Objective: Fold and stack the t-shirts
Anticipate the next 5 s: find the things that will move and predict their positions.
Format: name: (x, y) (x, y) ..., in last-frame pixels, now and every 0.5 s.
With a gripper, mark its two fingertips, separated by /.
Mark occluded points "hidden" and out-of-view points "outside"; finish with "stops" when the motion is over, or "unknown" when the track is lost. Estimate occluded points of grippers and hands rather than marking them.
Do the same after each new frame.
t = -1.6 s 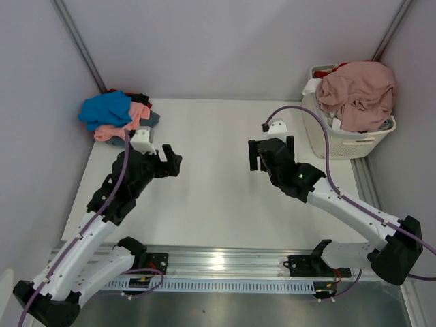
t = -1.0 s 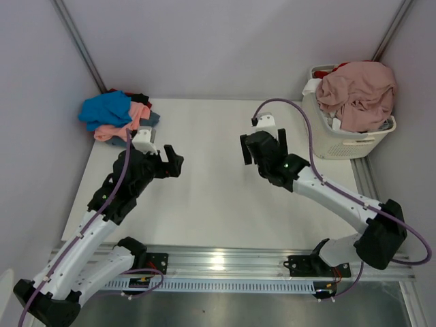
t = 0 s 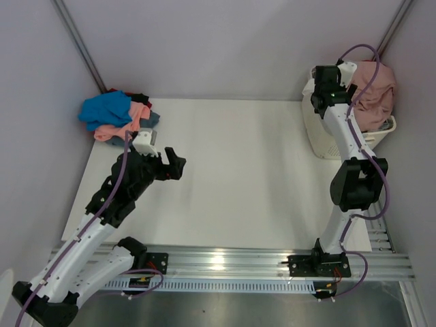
dusty pink printed t-shirt: (358, 95) (313, 116) (267, 137) (232, 156) (216, 174) (206, 184) stops
robot's left gripper: (162, 157)/(184, 159) (162, 157)/(184, 159) (173, 153)/(195, 153) (172, 159)/(193, 157) (174, 175)/(195, 172) (174, 196)/(195, 190) (175, 198)/(196, 193) (177, 197)/(198, 192) (176, 195)/(197, 189) (179, 195)/(194, 191) (188, 195)/(188, 195)
robot's right gripper: (325, 99)/(342, 106) (328, 99)/(328, 99) (245, 85)/(245, 85) (186, 137)/(206, 122) (226, 132)/(250, 124) (245, 150)/(263, 147) (240, 156)/(250, 155) (235, 162)/(245, 161) (228, 159)/(238, 158) stops

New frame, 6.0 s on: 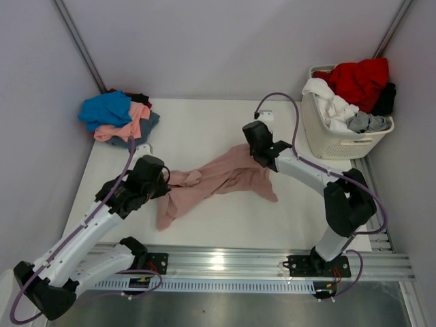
robot's left gripper: (165, 185)/(165, 185) (148, 187)/(148, 187) (159, 207)/(159, 207) (156, 215)/(166, 208) (183, 211)/(194, 209) (177, 228)/(188, 230) (174, 229)/(185, 233) (171, 233)/(180, 236) (172, 236)/(172, 236) (173, 190)/(173, 190) (138, 199)/(138, 199)
robot's right gripper: (261, 147)/(261, 147) (300, 155)/(300, 155) (285, 161)/(285, 161) (276, 170)/(276, 170) stops

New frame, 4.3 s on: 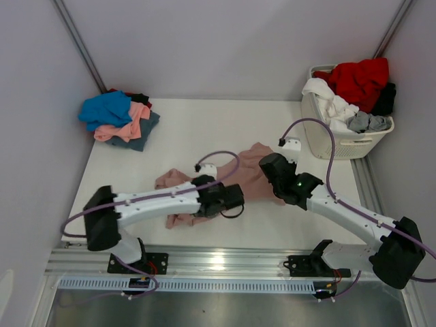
dusty pink printed t-shirt: (221, 185) (217, 184) (215, 182) (232, 180) (230, 169) (223, 158) (285, 188) (351, 216) (342, 202) (304, 190) (290, 187)
robot's left gripper: (196, 208)/(196, 208) (144, 199)/(144, 199) (134, 196)/(134, 196) (139, 195)/(139, 195) (126, 147)/(126, 147) (105, 136)/(105, 136) (66, 136)/(66, 136) (40, 144)/(40, 144) (165, 157)/(165, 157) (194, 177)/(203, 180) (234, 204)/(243, 209)
robot's right gripper: (279, 171)/(279, 171) (277, 169)/(277, 169) (301, 161)/(301, 161) (328, 148)/(328, 148) (342, 97)/(342, 97) (330, 91)/(330, 91) (389, 97)/(389, 97) outside (332, 99)/(332, 99) (302, 105)/(302, 105) (291, 119)/(291, 119)

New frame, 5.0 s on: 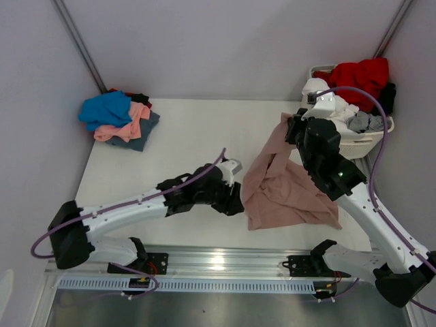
robot's left gripper: (234, 204)/(243, 209) (262, 217)/(269, 224) (242, 217)/(249, 223) (244, 219)/(251, 224) (242, 221)/(248, 224) (246, 215)/(251, 215) (237, 224)/(246, 221) (237, 227)/(245, 224) (241, 228)/(248, 226) (246, 228)/(253, 226) (245, 226)/(250, 224)
robot's right gripper: (291, 119)/(291, 119) (289, 124)/(289, 124) (290, 128)/(290, 128) (290, 129)/(290, 129) (288, 130)/(288, 130) (281, 135)/(281, 135) (277, 143)/(277, 143) (276, 146)/(276, 146) (278, 150)/(278, 150) stops

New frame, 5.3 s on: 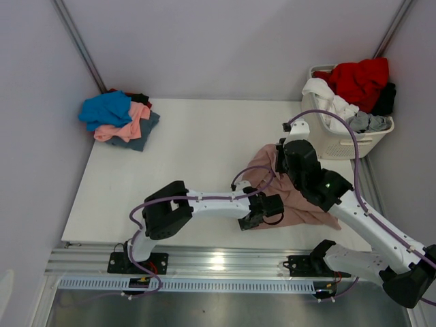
dusty pink printed t-shirt: (287, 193) (281, 198) (231, 206) (217, 173) (222, 152) (233, 166) (247, 186) (232, 187) (224, 185) (224, 187) (224, 191)
robot's left gripper: (247, 225)/(247, 225) (228, 220)/(228, 220) (173, 193)/(173, 193) (121, 145)/(121, 145) (123, 125)/(123, 125) (75, 135)/(75, 135) (81, 149)/(81, 149) (159, 141)/(159, 141) (154, 137)/(154, 137) (154, 140)/(154, 140) (151, 149)/(151, 149)
robot's right gripper: (278, 153)/(278, 153) (284, 151)/(284, 151) (299, 143)/(299, 143) (328, 104)/(328, 104) (329, 95)/(329, 95) (383, 96)/(383, 96) (390, 100)/(390, 100) (279, 132)/(279, 132) (280, 126)/(280, 126) (285, 132)/(285, 132) (289, 139)/(289, 139)

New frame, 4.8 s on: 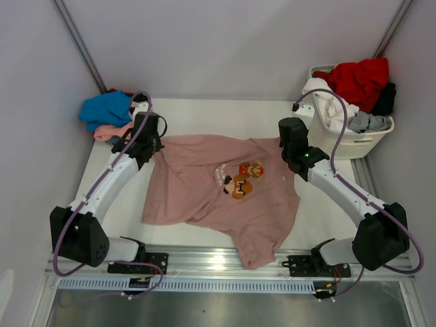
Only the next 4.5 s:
dusty pink printed t-shirt: (224, 189) (224, 197) (224, 198) (223, 184) (246, 161) (256, 171) (241, 183) (233, 175) (232, 177) (232, 185)
robot's left gripper: (152, 143)/(152, 143) (156, 151)/(156, 151) (161, 159)/(161, 159) (148, 132)/(148, 132) (125, 120)/(125, 120) (132, 140)/(132, 140) (150, 128)/(150, 128) (154, 121)/(154, 121) (154, 125)/(154, 125) (159, 149)/(159, 149)
robot's right gripper: (292, 135)/(292, 135) (261, 152)/(261, 152) (252, 161)/(252, 161) (290, 121)/(290, 121) (351, 86)/(351, 86) (368, 77)/(368, 77) (288, 94)/(288, 94) (289, 105)/(289, 105) (289, 119)/(289, 119) (266, 141)/(266, 141)

